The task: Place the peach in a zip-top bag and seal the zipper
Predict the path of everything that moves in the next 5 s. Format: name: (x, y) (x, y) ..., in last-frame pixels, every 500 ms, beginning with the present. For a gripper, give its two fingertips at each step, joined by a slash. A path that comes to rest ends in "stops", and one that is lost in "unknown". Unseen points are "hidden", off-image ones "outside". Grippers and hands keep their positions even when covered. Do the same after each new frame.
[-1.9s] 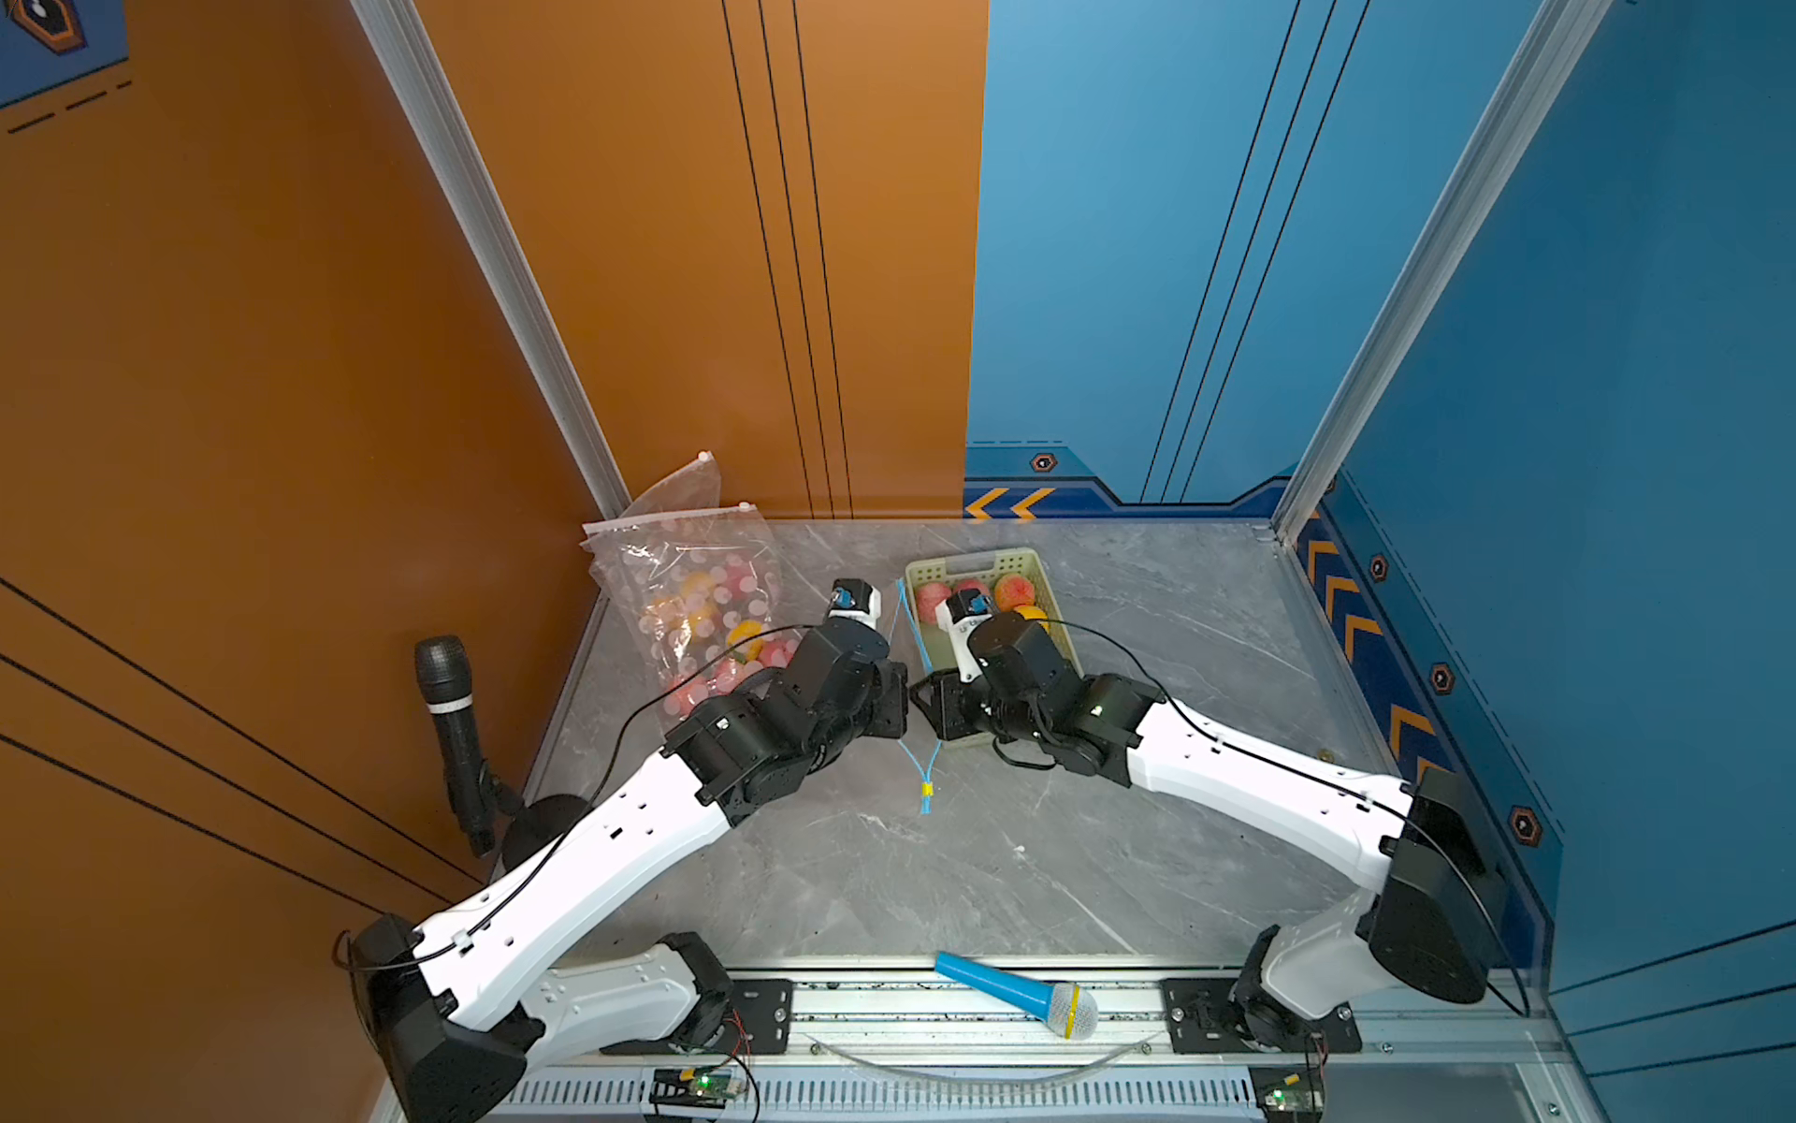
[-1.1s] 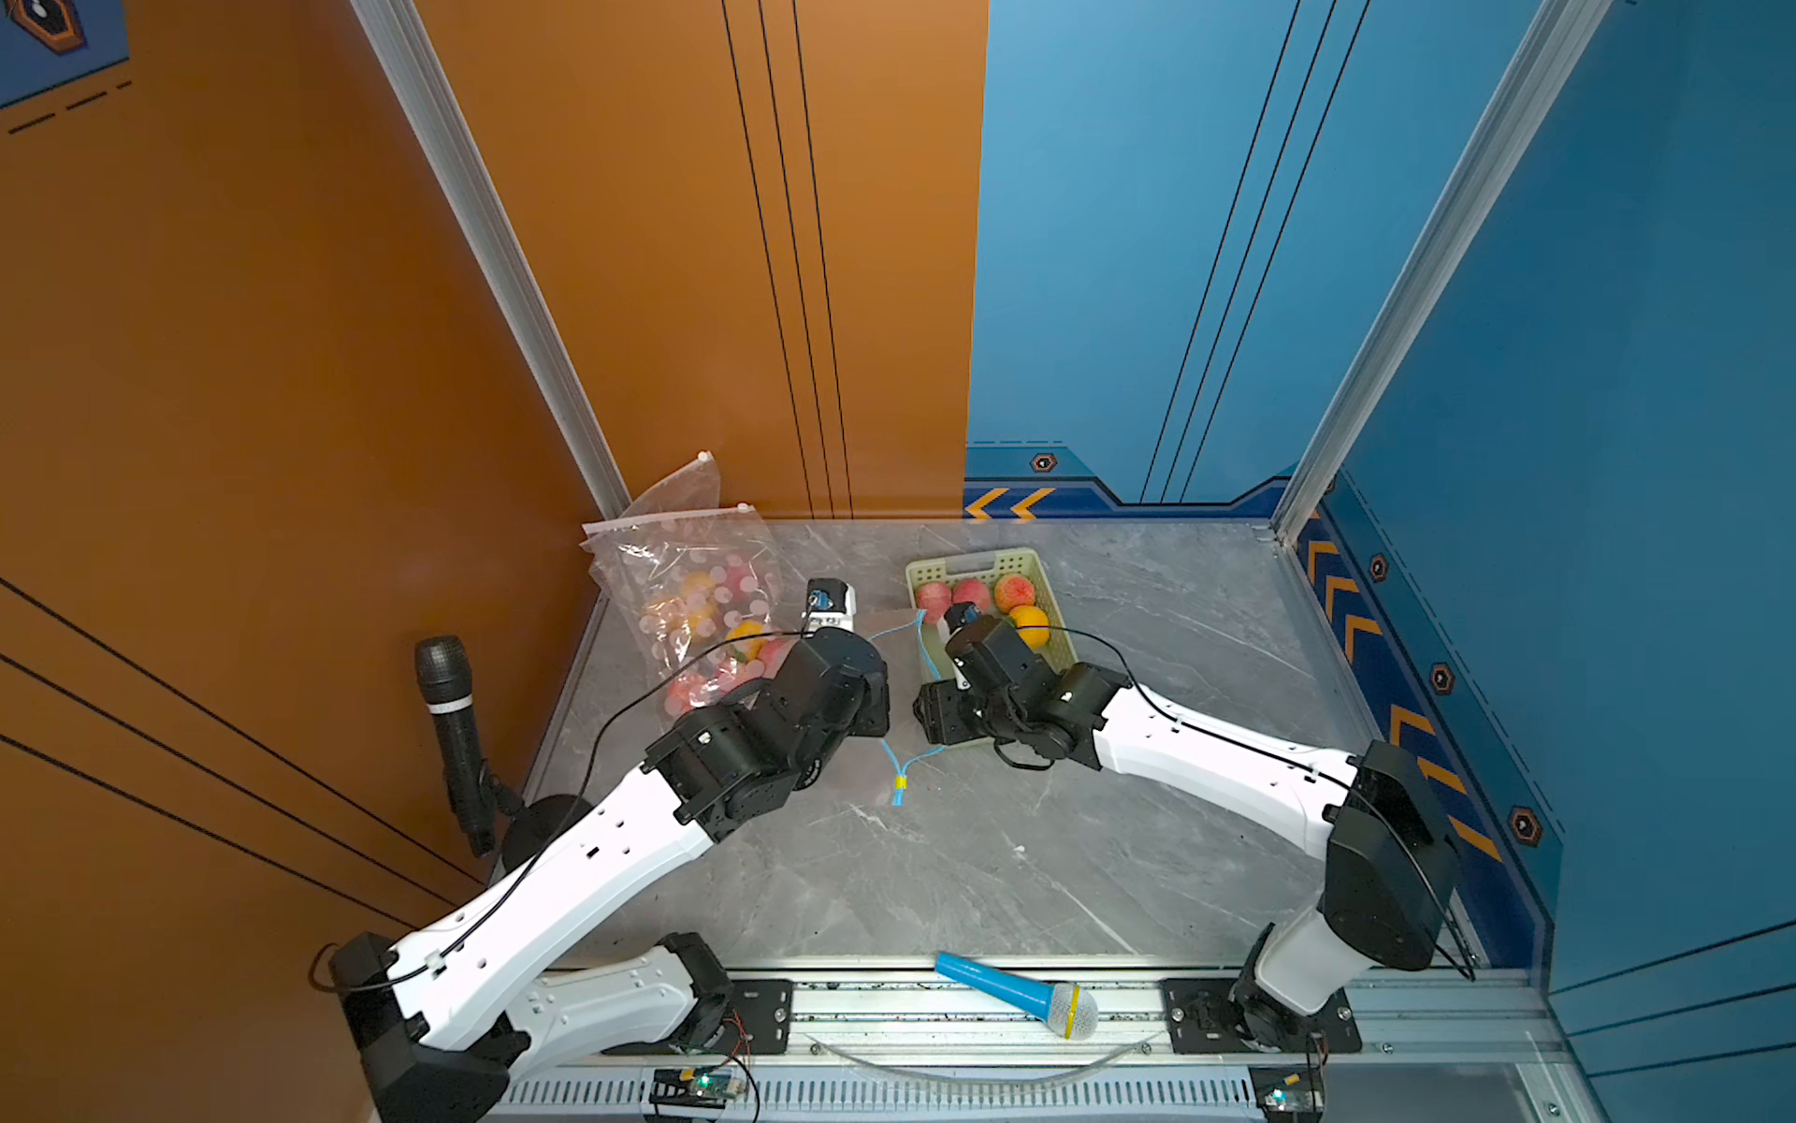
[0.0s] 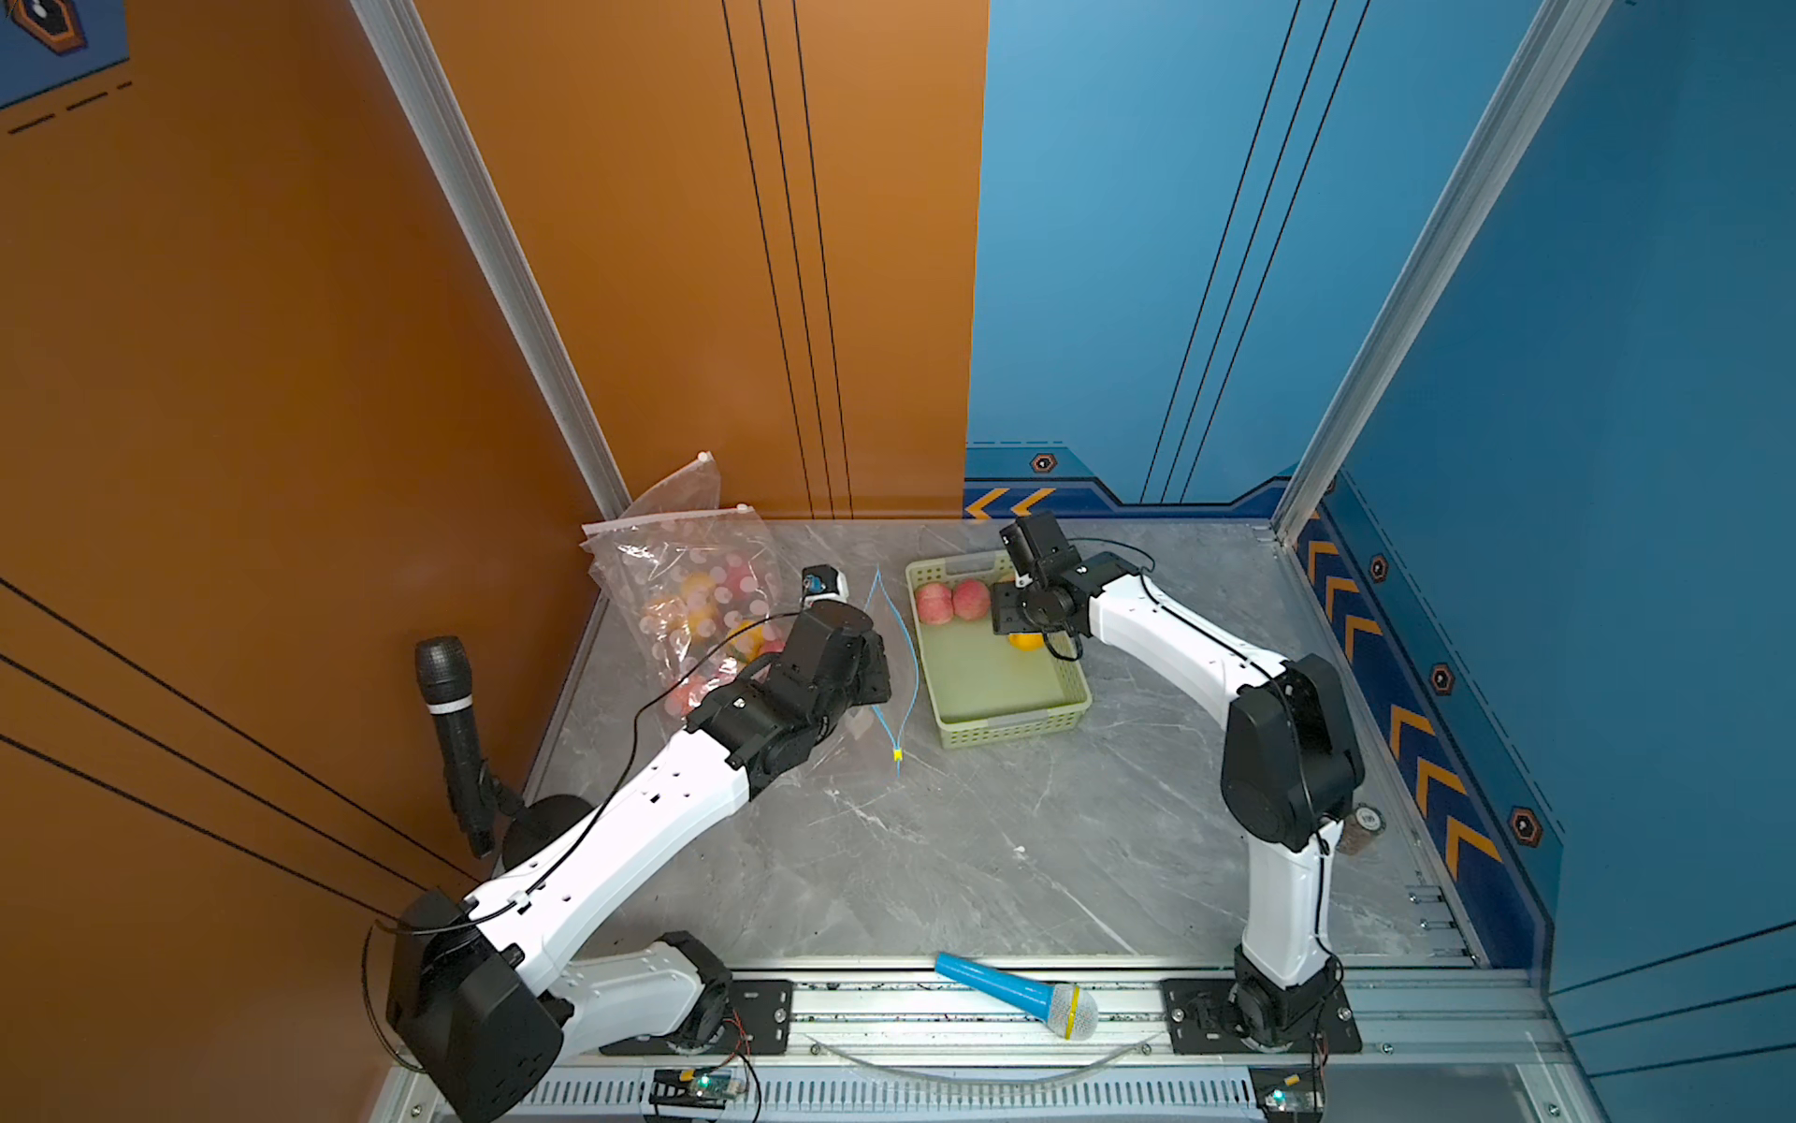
clear zip-top bag with blue zipper: (845, 674) (845, 676) (845, 677) (846, 677) (854, 674) (873, 663) (890, 660) (913, 660) (910, 660) (913, 653) (892, 666)
yellow peach with red blush: (1024, 634) (1020, 637) (1017, 650) (1014, 645) (979, 609) (965, 609) (962, 615) (989, 644) hidden (949, 654) (858, 719)
robot's left gripper: (863, 647)/(864, 647) (864, 654)/(865, 654) (865, 655)/(866, 655) (867, 656)/(868, 656) (877, 652)/(878, 652) (921, 626)/(922, 626) (942, 613)/(943, 613) (965, 611)/(966, 610) (965, 603)/(966, 603) (945, 606)/(946, 606) (917, 620)/(917, 620)
robot's right gripper: (998, 611)/(1039, 608) (995, 623)/(1042, 615) (993, 637)/(1036, 627) (1005, 643)/(1038, 636) (956, 607)/(988, 605) (952, 592)/(979, 595) (940, 604)/(966, 608) (976, 628)/(1004, 633) (949, 638)/(981, 634) (949, 626)/(988, 623) (936, 623)/(975, 622)

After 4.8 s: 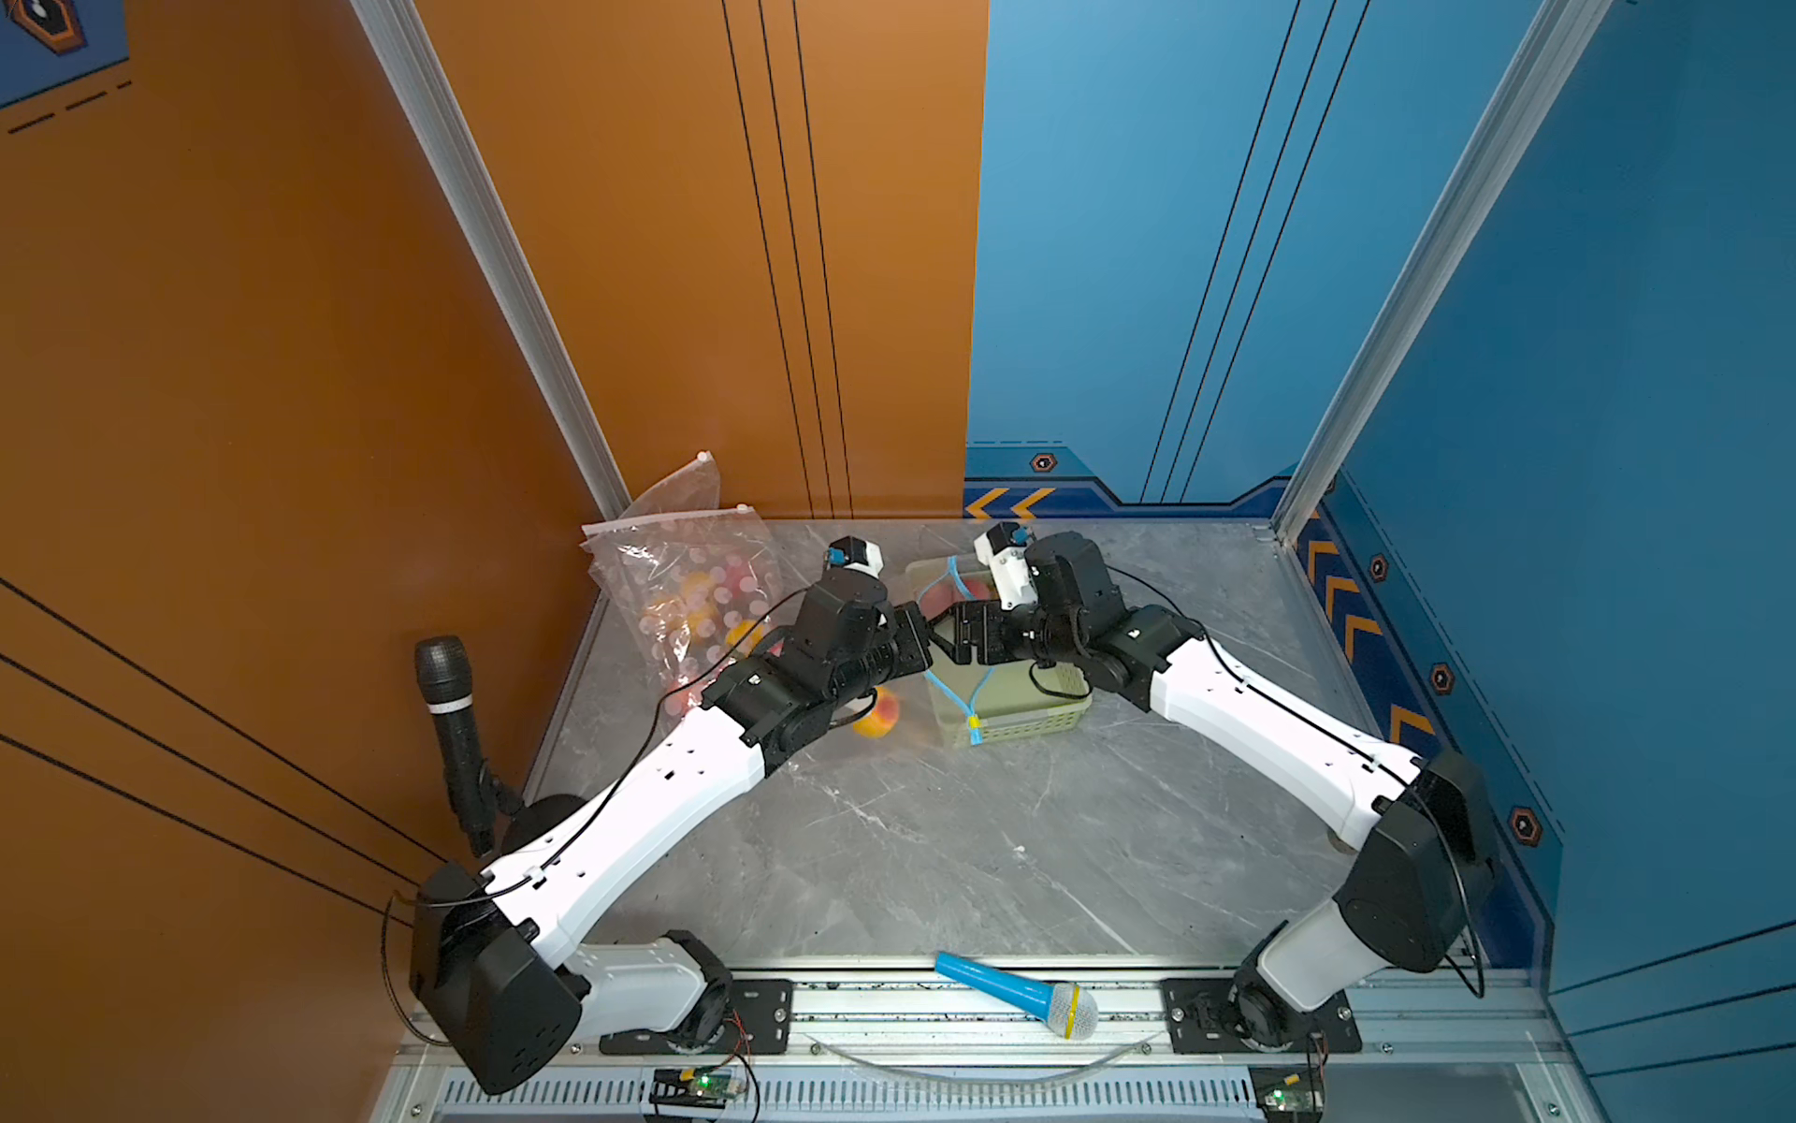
clear zip-top bag with blue zipper: (906, 665) (871, 667) (857, 668) (856, 670) (856, 671) (856, 671) (860, 668) (871, 662) stops
yellow peach with red blush: (873, 713) (837, 728) (825, 735) (825, 734) (825, 733) (825, 733) (826, 731) stops
pink peach: (934, 601) (934, 601) (934, 601) hidden hidden hidden (962, 604) (968, 598) (955, 601) (948, 626) (944, 640)
robot's left gripper: (924, 623)/(925, 622) (894, 624)/(895, 624) (889, 624)/(890, 623) (889, 627)/(889, 627) (888, 630)/(889, 630) (888, 630)/(889, 630) (889, 631)/(890, 631) (926, 616)/(927, 615) (931, 613)/(932, 613) (919, 615)/(920, 614) (917, 593)/(918, 593)
robot's right gripper: (927, 630)/(974, 625) (974, 582)/(1015, 585) (941, 593)/(981, 590) (916, 607)/(953, 601) (917, 610)/(946, 604) (937, 614)/(958, 609) (967, 651)/(990, 647) (975, 622)/(998, 618) (938, 620)/(959, 619) (935, 656)/(955, 655) (938, 662)/(959, 659)

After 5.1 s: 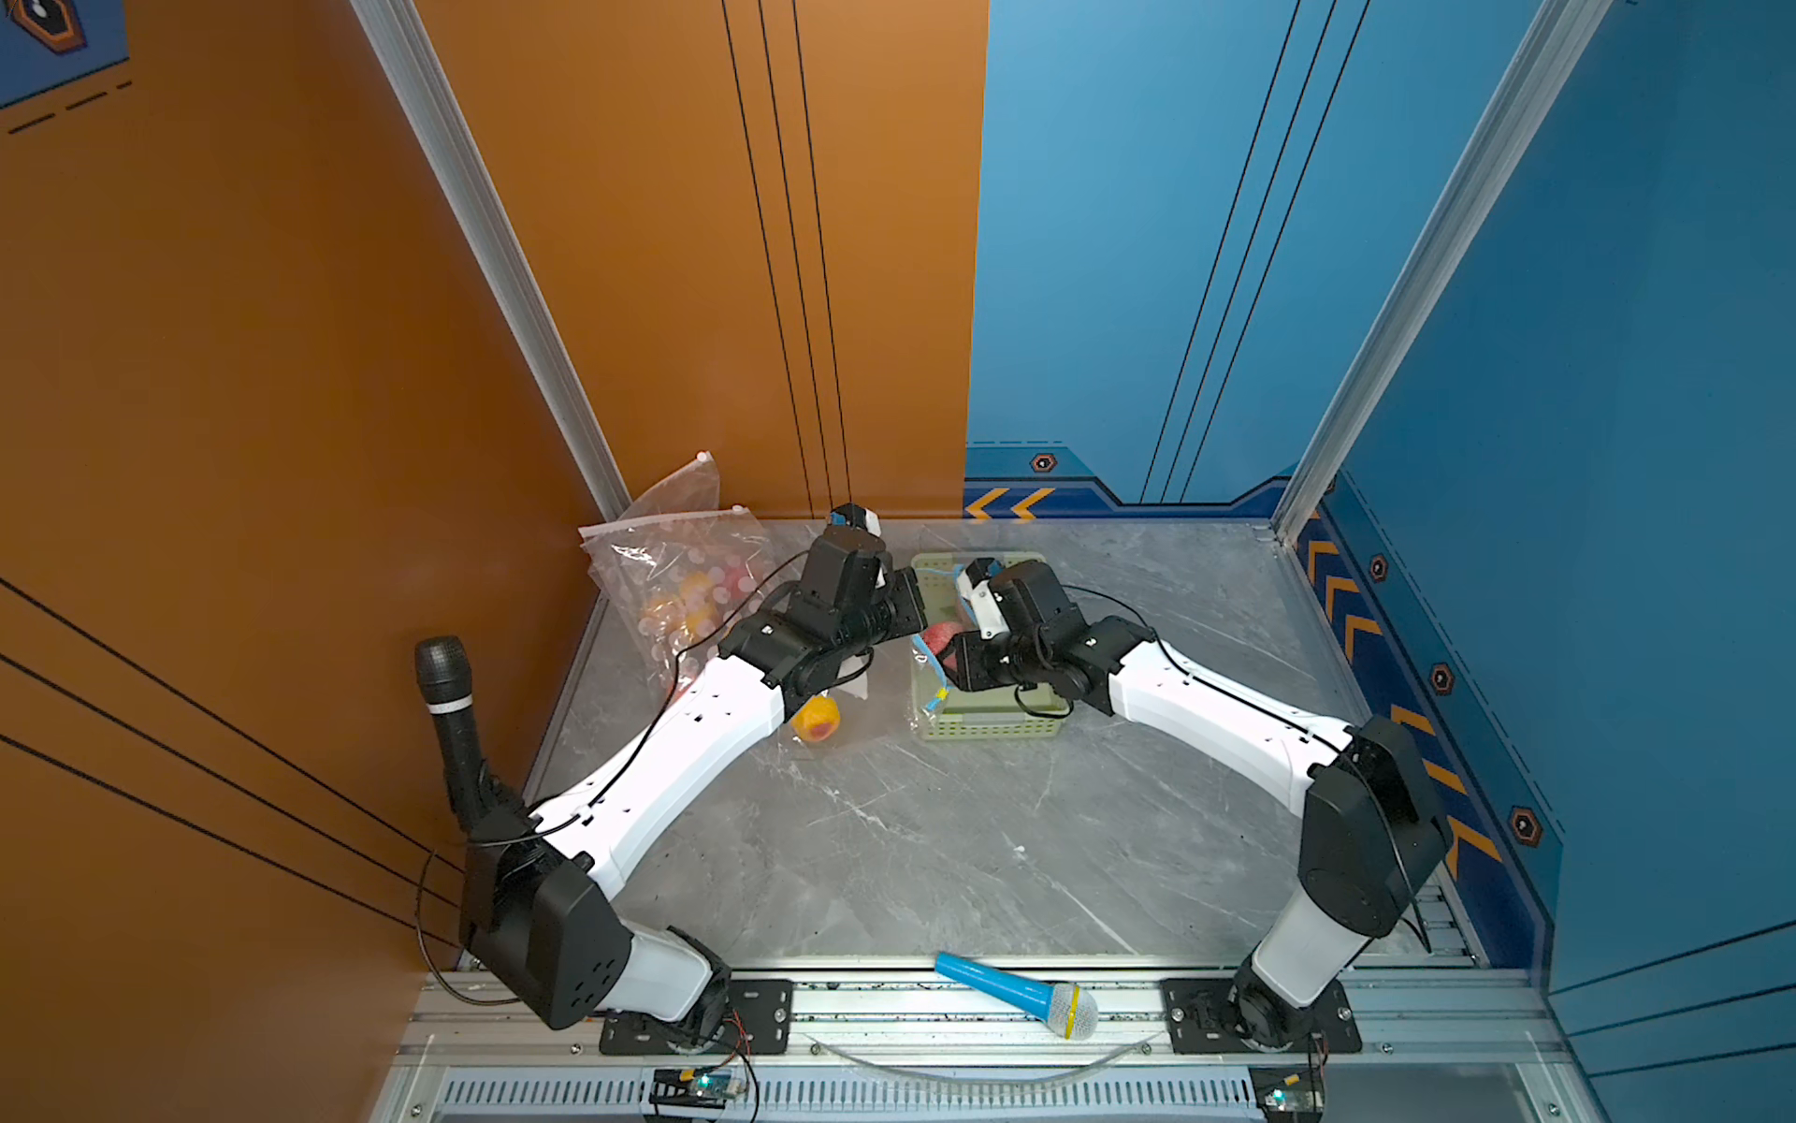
pink peach: (943, 643) (845, 716) stops
robot's right gripper: (938, 663)/(960, 659) (921, 654)/(965, 645) (999, 580)/(1046, 579) (999, 588)/(1044, 586) (971, 591)/(1014, 583) (951, 611)/(994, 597) (950, 622)/(990, 607) (949, 604)/(981, 595) (949, 612)/(979, 604) (969, 585)/(1004, 575) (938, 592)/(972, 581)

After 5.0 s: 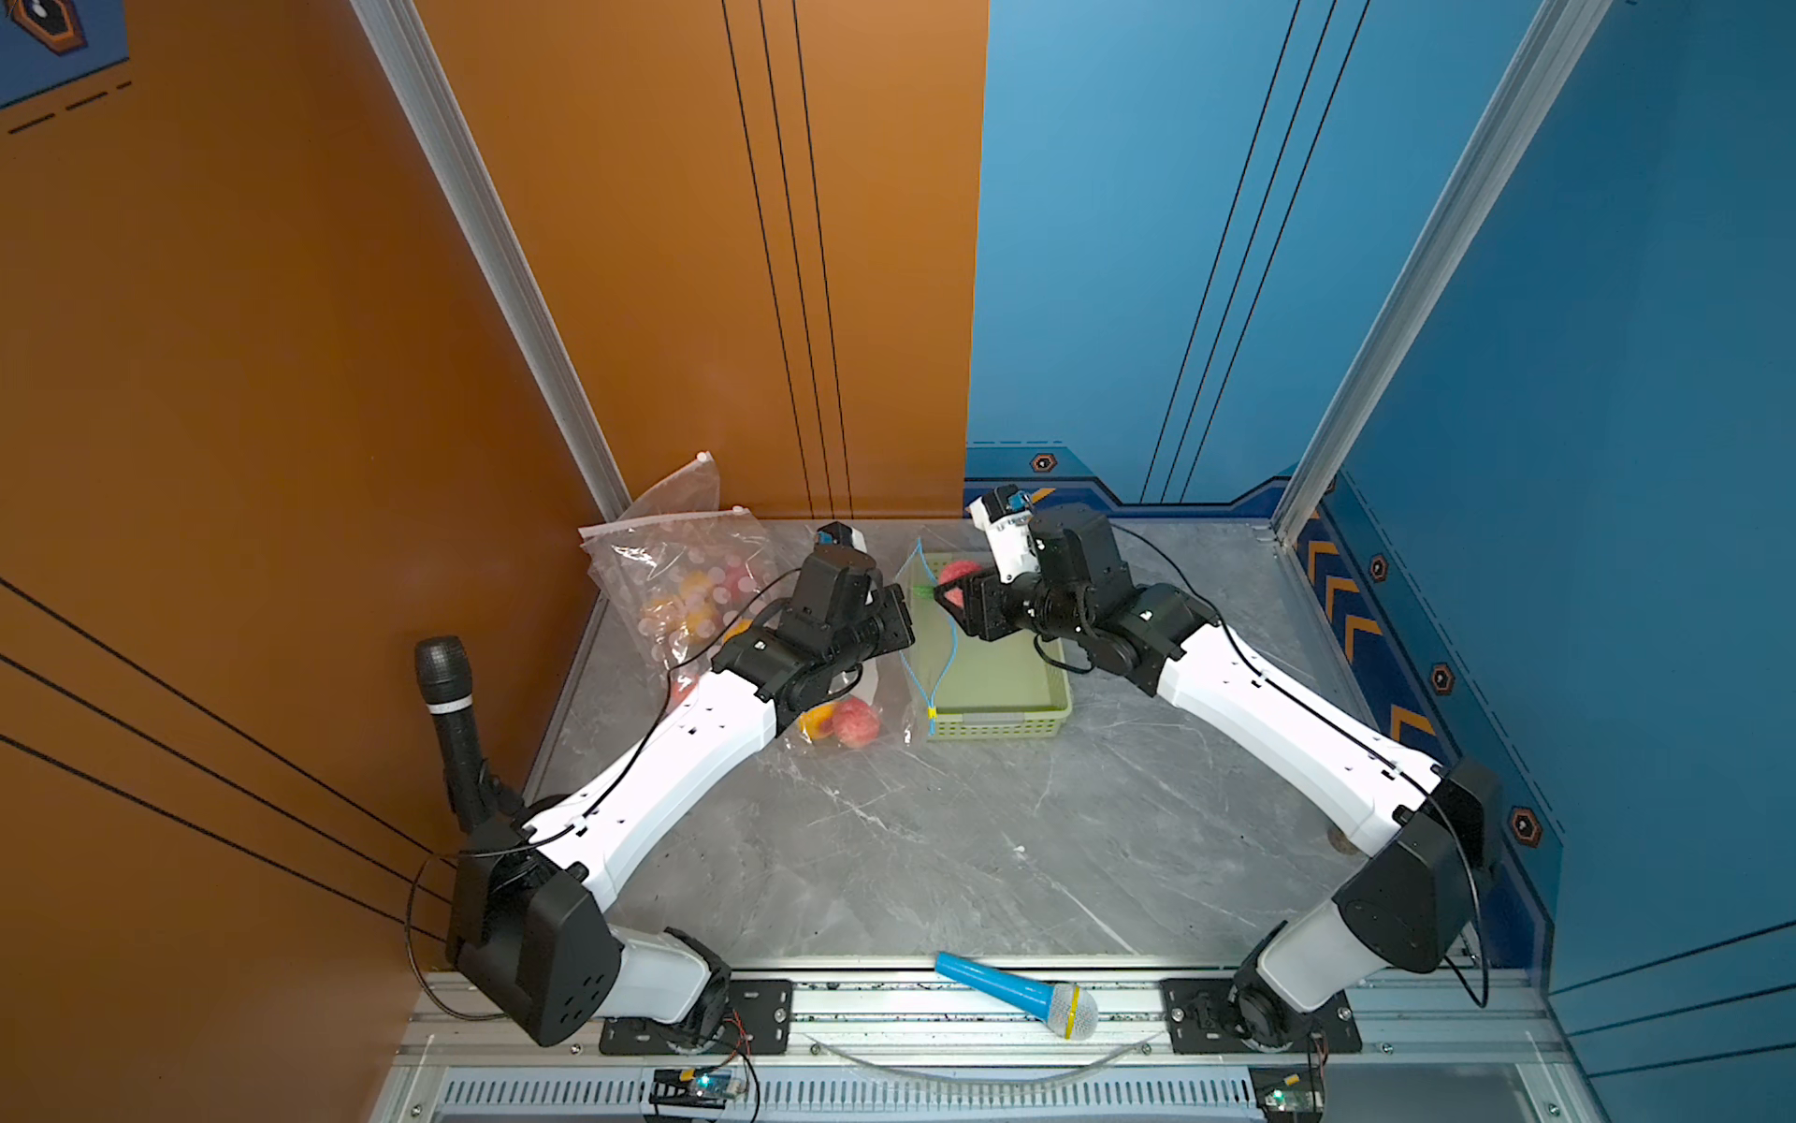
pink peach: (957, 584) (934, 617) (893, 684) (876, 713) stops
orange peach: hidden hidden hidden hidden (1019, 601) (1019, 601) hidden hidden hidden hidden (993, 559)
robot's right gripper: (938, 592)/(972, 581) (904, 626)/(937, 615) (901, 643)/(948, 627) (946, 595)/(991, 584) (995, 573)/(1040, 567) (988, 590)/(1033, 578) (992, 596)/(1037, 583) (988, 609)/(1030, 596) (984, 605)/(1015, 595) (990, 605)/(1022, 596) (974, 574)/(1009, 559)

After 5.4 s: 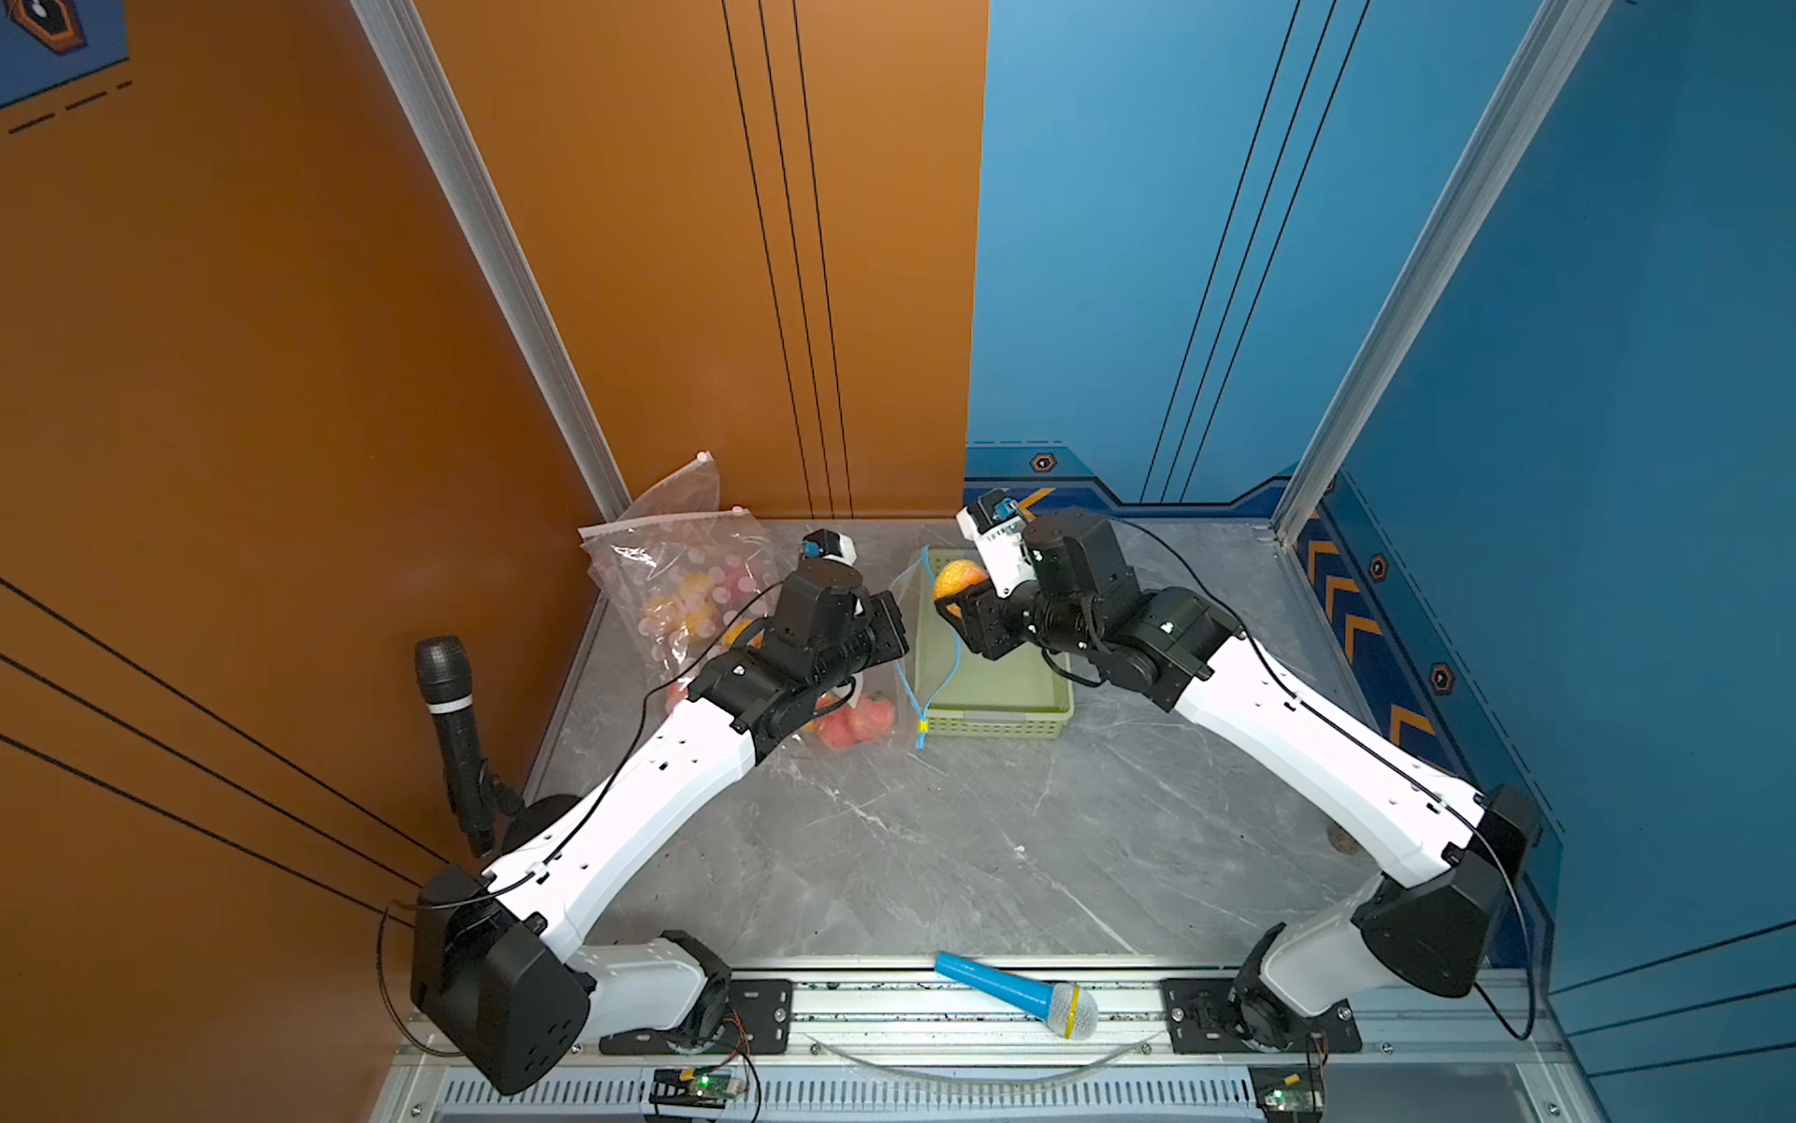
clear zip-top bag with blue zipper: (864, 668) (865, 669) (866, 670) (868, 672) (877, 677) (895, 686) stops
yellow peach with red blush: hidden hidden hidden (814, 707) (818, 705) hidden (848, 693) stops
orange peach: (960, 584) (933, 628) (906, 672) (882, 709) (885, 718) (905, 728) (918, 728) (915, 723) (914, 720) (912, 719) (892, 724)
robot's left gripper: (897, 613)/(898, 612) (897, 610)/(898, 610) (902, 611)/(903, 611) (898, 615)/(898, 615) (907, 620)/(908, 620) (877, 627)/(901, 629) (852, 704)/(900, 733) (918, 756)/(961, 811) (922, 743)/(958, 779) (923, 741)/(950, 764) (916, 748)/(920, 750)
robot's right gripper: (941, 604)/(976, 586) (905, 647)/(936, 630) (894, 653)/(941, 630) (935, 605)/(976, 587) (940, 634)/(959, 628) (946, 638)/(948, 638) (954, 626)/(955, 626) stops

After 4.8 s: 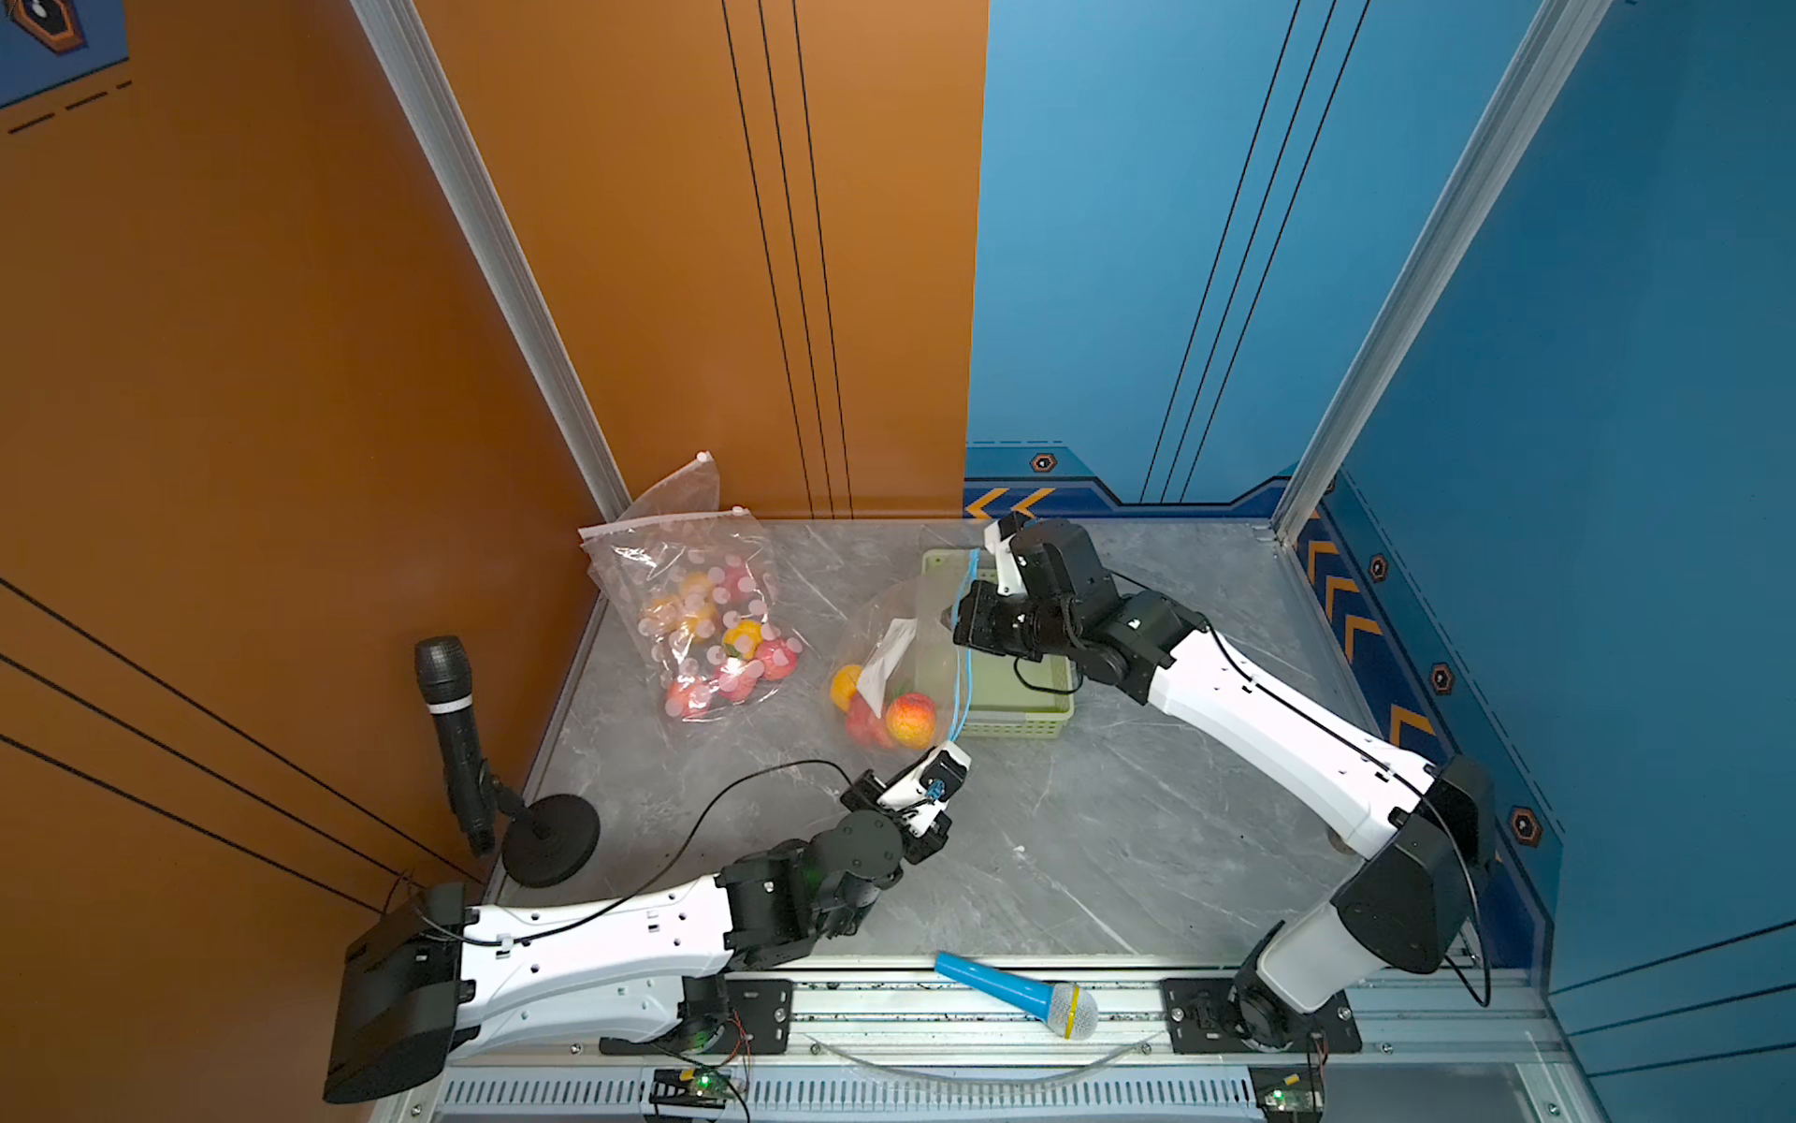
clear zip-top bag with blue zipper: (898, 674) (901, 728) (921, 774) (977, 768) (991, 771) stops
yellow peach with red blush: (850, 688) hidden (940, 795) (1018, 788) (1039, 790) (1033, 795) (1033, 796) (1033, 797) (1034, 802) (1036, 806) (1019, 811)
pink peach: (862, 719) (869, 807) (891, 866) (935, 832) (943, 824) (940, 828) (941, 832) (943, 837) (944, 839) (940, 837) (920, 831)
pink peach: (884, 724) (881, 782) (909, 813) (989, 796) (992, 789) (968, 786) stops
orange peach: (909, 719) (894, 751) (905, 811) (965, 829) (982, 832) (982, 839) (984, 841) (985, 842) (984, 845) (982, 845) (960, 842)
robot's left gripper: (934, 751)/(937, 754) (898, 727)/(899, 727) (919, 704)/(920, 705) (969, 704)/(970, 705) (957, 718)/(957, 719) (947, 709)/(948, 710) (954, 713)/(954, 714) (955, 718)/(955, 719) (958, 719)/(958, 720) (955, 716)/(956, 716) (943, 704)/(943, 705)
robot's right gripper: (944, 617)/(946, 617) (949, 627)/(962, 628) (1043, 615)/(1080, 604) (1033, 665)/(1064, 631) (1000, 687)/(1021, 647) (947, 720)/(955, 684) (938, 716)/(941, 690) (936, 716)/(938, 690) (937, 716)/(938, 699) (941, 709)/(941, 703) (963, 705)/(964, 699)

